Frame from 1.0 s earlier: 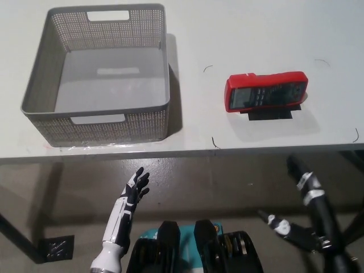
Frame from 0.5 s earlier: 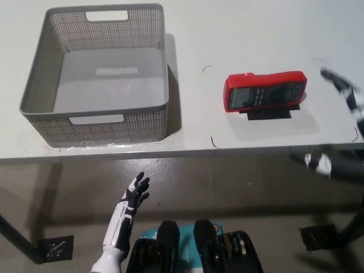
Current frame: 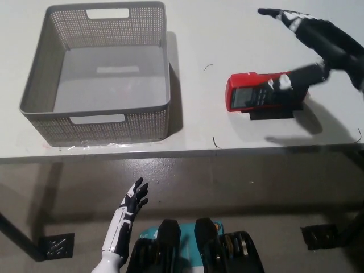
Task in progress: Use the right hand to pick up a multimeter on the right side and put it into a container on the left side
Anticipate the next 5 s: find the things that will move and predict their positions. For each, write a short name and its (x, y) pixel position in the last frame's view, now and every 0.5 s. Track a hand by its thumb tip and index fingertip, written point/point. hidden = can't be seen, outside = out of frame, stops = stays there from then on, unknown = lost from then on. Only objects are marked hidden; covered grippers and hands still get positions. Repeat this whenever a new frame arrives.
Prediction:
red multimeter: (267, 91) (268, 90) (268, 90) (268, 90) (268, 90) (269, 91) (267, 86) (276, 78) (291, 73) (280, 68) (203, 44)
left robot hand: (135, 196)/(142, 178) (136, 197)/(142, 179) (138, 197)/(143, 180) (140, 199)/(147, 181) (141, 199)/(148, 182) (142, 198)/(148, 181) (143, 197)/(149, 180) (143, 193)/(150, 176) stops
right robot hand: (259, 86)/(259, 11) (259, 72)/(260, 22) (265, 72)/(269, 29) (263, 81)/(266, 41) (261, 100)/(264, 63) (262, 111)/(266, 75) (263, 97)/(269, 69) (274, 83)/(282, 65) (288, 73)/(299, 69) (283, 65)/(282, 67) (212, 40)/(204, 43)

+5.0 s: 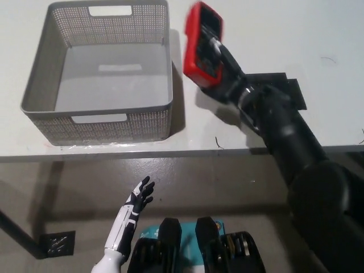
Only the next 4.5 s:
red multimeter: (203, 44) (183, 5) (130, 14) (112, 28) (108, 61) (113, 71) (114, 72) (114, 72) (114, 73) (114, 76)
left robot hand: (141, 193)/(148, 176) (143, 196)/(151, 179) (145, 204)/(153, 187) (151, 206)/(160, 189) (157, 208)/(167, 191) (163, 211)/(174, 193) (163, 213)/(174, 196) (163, 218)/(173, 201) (162, 225)/(172, 208) (162, 227)/(171, 210)
right robot hand: (212, 40)/(204, 43) (196, 0)/(184, 0) (134, 5)/(135, 11) (110, 21)/(121, 25) outside outside outside (245, 10)/(266, 0) (276, 118)/(299, 77) (215, 257)/(236, 202)

